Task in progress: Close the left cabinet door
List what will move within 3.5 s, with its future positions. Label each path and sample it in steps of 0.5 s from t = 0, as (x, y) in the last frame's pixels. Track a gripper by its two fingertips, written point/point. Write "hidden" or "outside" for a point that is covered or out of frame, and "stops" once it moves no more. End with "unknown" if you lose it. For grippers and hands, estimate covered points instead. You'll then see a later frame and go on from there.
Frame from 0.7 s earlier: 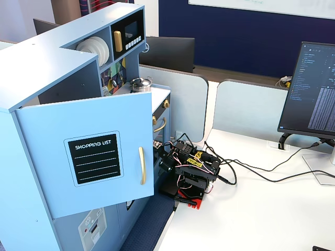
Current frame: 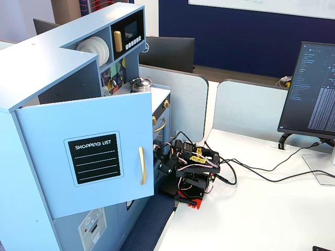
light blue cabinet door with shopping list: (93, 154) (93, 154) (93, 154) (91, 150) (77, 140) (70, 135) stops
black robot gripper: (155, 170)/(157, 177) (173, 196)/(179, 200) (169, 215)/(177, 218) (138, 211)/(148, 214) (107, 177)/(112, 182) (110, 163)/(112, 170) (132, 166)/(134, 172) (154, 169)/(155, 175)

